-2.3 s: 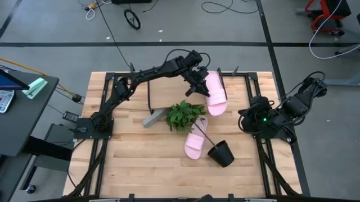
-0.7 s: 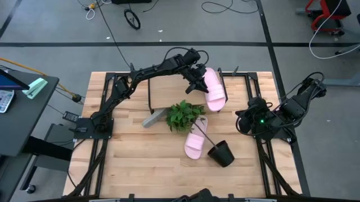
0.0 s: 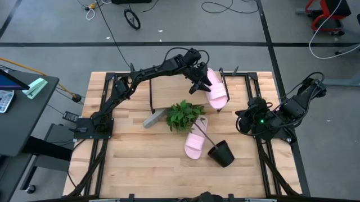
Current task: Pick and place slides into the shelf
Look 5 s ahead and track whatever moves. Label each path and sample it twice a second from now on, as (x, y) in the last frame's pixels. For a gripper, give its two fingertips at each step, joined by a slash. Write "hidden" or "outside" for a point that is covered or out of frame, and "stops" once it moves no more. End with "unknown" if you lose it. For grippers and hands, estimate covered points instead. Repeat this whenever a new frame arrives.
robot's left gripper: (213, 87)/(211, 92) (214, 86)/(212, 91) (212, 79)/(210, 84) (200, 93)/(198, 98) (200, 119)/(199, 122) (196, 148)/(196, 151) (195, 151)/(195, 153) (191, 158)/(191, 159) (177, 154)/(177, 155) (185, 147)/(184, 152) (196, 144)/(195, 155)
robot's right gripper: (236, 112)/(236, 112) (236, 112)/(236, 112) (236, 112)/(236, 112) (236, 111)/(236, 110) (235, 123)/(235, 122) (233, 139)/(233, 139) (225, 153)/(225, 152) (222, 158)/(222, 156) (219, 156)/(220, 154) (217, 153)/(217, 151) (217, 153)/(217, 151)

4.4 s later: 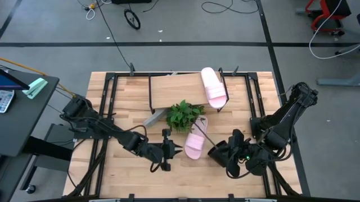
pink slide sandal: (196, 137) (196, 137) (196, 137) (196, 137) (196, 137) (196, 137) (194, 141) (189, 149) (184, 156) (189, 153) (192, 131)
robot's left gripper: (183, 148)/(183, 151) (193, 144)/(192, 155) (197, 144)/(195, 153) (196, 143)/(195, 152) (197, 140)/(196, 149) (198, 140)/(197, 148) (197, 142)/(197, 146) (191, 153)/(191, 153) (185, 164)/(185, 164) (191, 149)/(191, 150) (193, 128)/(194, 128)
robot's right gripper: (217, 153)/(217, 151) (217, 153)/(217, 151) (217, 153)/(217, 151) (217, 153)/(217, 151) (216, 154)/(217, 152) (216, 154)/(217, 152) (216, 153)/(216, 151) (216, 153)/(216, 152) (218, 157)/(218, 155) (223, 165)/(223, 165) (222, 158)/(222, 158)

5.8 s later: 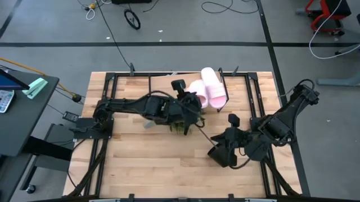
robot's left gripper: (196, 92)/(196, 93) (198, 94)/(198, 95) (196, 86)/(196, 86) (200, 89)/(200, 89) (202, 91)/(202, 91) (201, 89)/(201, 90) (199, 85)/(199, 86) (201, 89)/(201, 89) (198, 98)/(198, 98) (200, 99)/(201, 100) (200, 97)/(201, 101)
robot's right gripper: (212, 139)/(212, 139) (214, 127)/(214, 127) (215, 118)/(215, 118) (221, 109)/(221, 109) (227, 108)/(227, 108) (230, 107)/(230, 107) stops

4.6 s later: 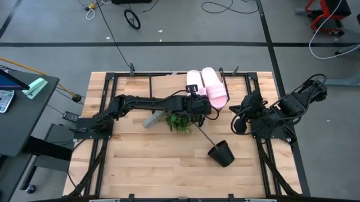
robot's left gripper: (200, 99)/(201, 100) (200, 96)/(201, 101) (200, 96)/(201, 100) (201, 93)/(202, 96) (187, 88)/(188, 90) (181, 98)/(182, 99) (168, 111)/(169, 112) (155, 118)/(156, 119) (146, 125)/(146, 125) (143, 125)/(144, 126) (142, 122)/(146, 128)
robot's right gripper: (230, 108)/(230, 108) (230, 108)/(230, 108) (229, 108)/(229, 108) (230, 109)/(230, 109) (230, 108)/(230, 108) (230, 109)/(231, 109) (221, 122)/(221, 121) (205, 127)/(205, 127) (191, 134)/(191, 134) (185, 135)/(186, 134) (184, 134)/(184, 134)

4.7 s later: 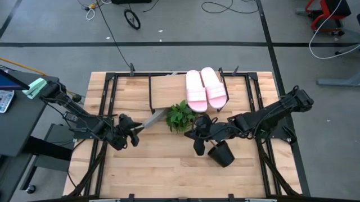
robot's left gripper: (143, 124)/(145, 128) (142, 119)/(147, 127) (143, 119)/(149, 127) (146, 122)/(152, 129) (147, 124)/(151, 129) (148, 126)/(150, 129) (148, 123)/(151, 127) (150, 124)/(152, 126) (151, 126)/(152, 128) (153, 129)/(154, 131) (152, 134)/(153, 135)

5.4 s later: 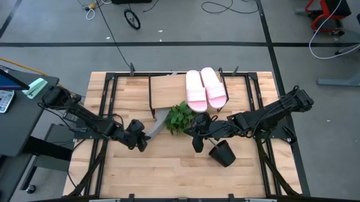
gray slide sandal: (158, 123) (157, 124) (155, 127) (152, 127) (150, 127) (157, 110) (160, 91) (162, 82) (164, 75) (166, 69) (167, 65)
robot's left gripper: (149, 138)/(150, 140) (149, 139)/(150, 140) (145, 141)/(146, 143) (140, 146)/(141, 147) (134, 146)/(135, 148) (145, 130)/(147, 132) (150, 108)/(152, 110) (161, 103)/(162, 105) (162, 92)/(164, 94) (160, 87)/(162, 88) (159, 82)/(160, 84)
robot's right gripper: (184, 131)/(184, 131) (184, 131)/(184, 131) (184, 132)/(184, 131) (184, 133)/(184, 132) (190, 135)/(190, 135) (207, 117)/(207, 117) (210, 116)/(210, 115) (211, 117)/(211, 116) (211, 117)/(211, 117) (210, 114)/(211, 113) (207, 98)/(207, 98)

